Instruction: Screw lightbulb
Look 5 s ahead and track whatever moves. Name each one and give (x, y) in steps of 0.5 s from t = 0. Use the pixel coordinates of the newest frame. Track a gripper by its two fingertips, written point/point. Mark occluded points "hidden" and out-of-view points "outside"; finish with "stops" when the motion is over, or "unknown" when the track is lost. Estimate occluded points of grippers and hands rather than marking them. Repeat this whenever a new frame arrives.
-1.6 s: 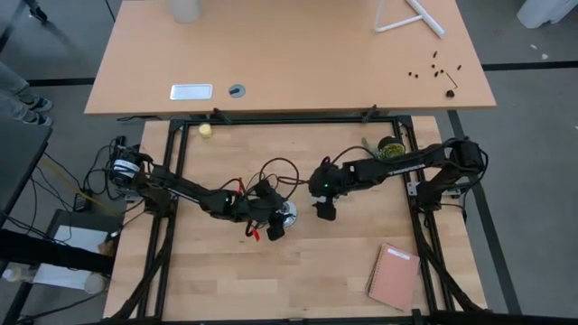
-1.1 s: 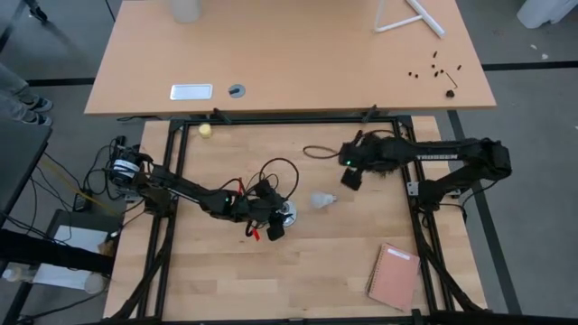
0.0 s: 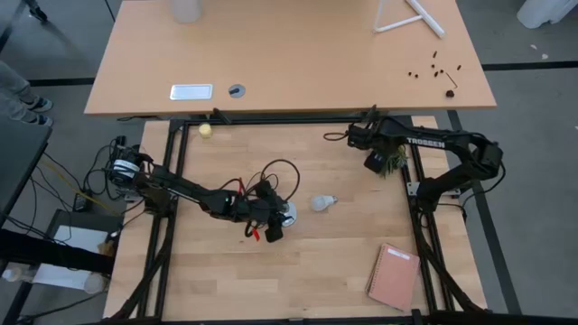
small potted artificial plant: (390, 157) (387, 154) (384, 151) (382, 150) (381, 150) (380, 150) (380, 150) (372, 148) (364, 146) (358, 144) (348, 146)
robot's left gripper: (288, 203)/(292, 216) (287, 205)/(291, 219) (288, 206)/(290, 220) (287, 206)/(290, 220) (287, 207)/(290, 221) (287, 212)/(289, 226) (287, 215)/(288, 230) (287, 215)/(288, 230) (287, 217)/(288, 231) (287, 218)/(288, 233) (286, 221)/(286, 235)
robot's right gripper: (383, 153)/(391, 140) (388, 147)/(398, 136) (384, 140)/(394, 130) (380, 139)/(391, 130) (387, 151)/(398, 142) (401, 141)/(414, 135) (400, 148)/(412, 142) (379, 158)/(390, 151) (371, 159)/(379, 150) (368, 157)/(374, 137) (363, 162)/(368, 142)

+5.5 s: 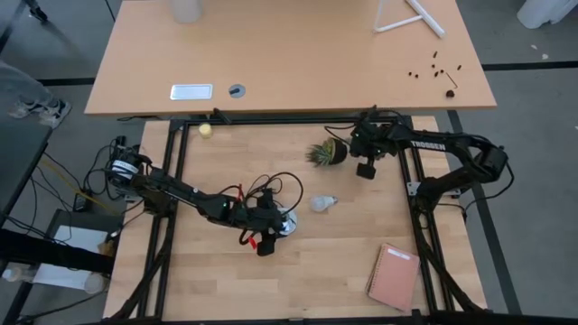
robot's right gripper: (360, 168)/(366, 149) (339, 157)/(345, 138) (331, 149)/(340, 130) (338, 142)/(349, 125) (357, 151)/(368, 134) (328, 157)/(335, 137) (324, 164)/(326, 144) (323, 163)/(325, 143) (322, 161)/(325, 141) (333, 180)/(334, 159) (325, 174)/(329, 154)

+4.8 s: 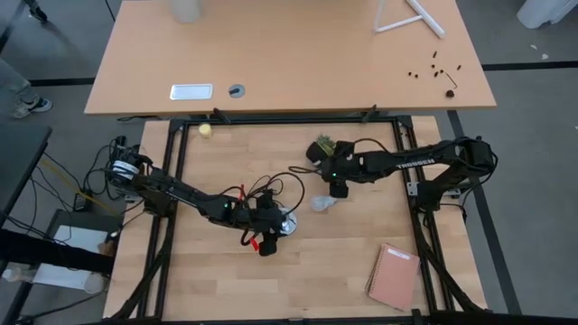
small potted artificial plant: (321, 150) (314, 147) (313, 147) (309, 151) (305, 154) (301, 158) (292, 174) (290, 182) (286, 174) stops
robot's right gripper: (329, 177)/(332, 157) (310, 161)/(319, 142) (310, 162)/(319, 143) (306, 173)/(309, 153) (304, 173)/(308, 153) (303, 178)/(305, 158) (301, 190)/(299, 173) (297, 209)/(292, 193) (289, 212)/(285, 195) (286, 190)/(287, 173) (279, 185)/(279, 170)

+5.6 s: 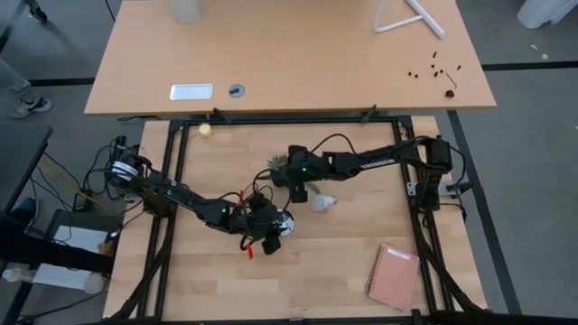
white light bulb: (323, 202) (323, 202) (323, 202) (323, 202) (327, 201) (337, 198) (337, 197) (340, 205) (353, 214) (365, 216) (374, 215)
small potted artificial plant: (283, 171) (285, 172) (295, 165) (297, 165) (300, 161) (308, 150) (310, 148) hidden hidden (359, 150) (371, 147)
robot's right gripper: (281, 186)/(281, 171) (293, 204)/(288, 191) (292, 193)/(290, 179) (286, 202)/(283, 190) (287, 189)/(284, 178) (302, 175)/(301, 165) (293, 180)/(292, 169) (292, 155)/(293, 144) (315, 155)/(315, 145) (339, 155)/(339, 145) (358, 154)/(358, 144)

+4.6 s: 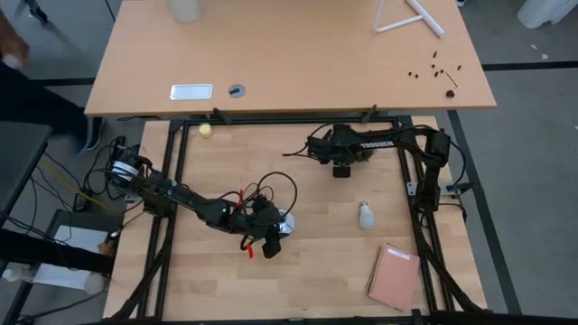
white light bulb: (367, 217) (376, 212) (387, 200) hidden hidden hidden (373, 169) hidden hidden (374, 190) (372, 198)
small potted artificial plant: (359, 150) (372, 147) stops
robot's right gripper: (343, 155)/(343, 145) (360, 154)/(360, 144) (344, 150)/(346, 141) (357, 186)/(362, 176) (370, 181)/(380, 174) (372, 167)/(383, 166) (364, 169)/(374, 167) (374, 167)/(382, 167) (387, 165)/(395, 165) (375, 172)/(382, 172) (363, 183)/(369, 180)

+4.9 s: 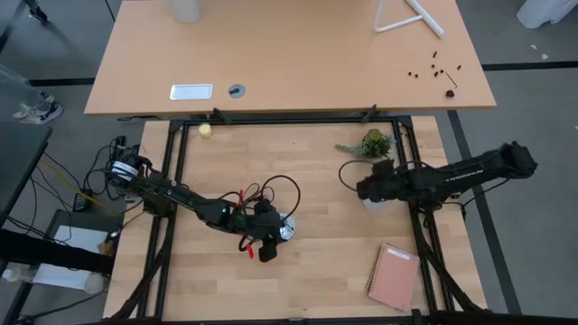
white light bulb: (372, 198) (369, 201) (368, 203) (366, 204) (361, 207) (353, 210) (344, 214) (327, 218) (297, 223) (294, 222) (290, 220)
robot's left gripper: (285, 226)/(287, 240) (285, 226)/(287, 240) (285, 228)/(287, 242) (285, 229)/(287, 243) (285, 229)/(287, 242) (285, 228)/(287, 242) (291, 221)/(293, 235) (295, 223)/(296, 239) (281, 225)/(285, 241) (279, 216)/(284, 231) (277, 209)/(282, 220)
robot's right gripper: (365, 179)/(371, 176) (368, 195)/(373, 190) (363, 206)/(372, 197) (356, 213)/(367, 200) (350, 210)/(361, 198) (350, 209)/(359, 199) (344, 216)/(352, 203) (322, 232)/(323, 214) (300, 236)/(299, 219) (289, 240)/(290, 224) (282, 234)/(285, 218)

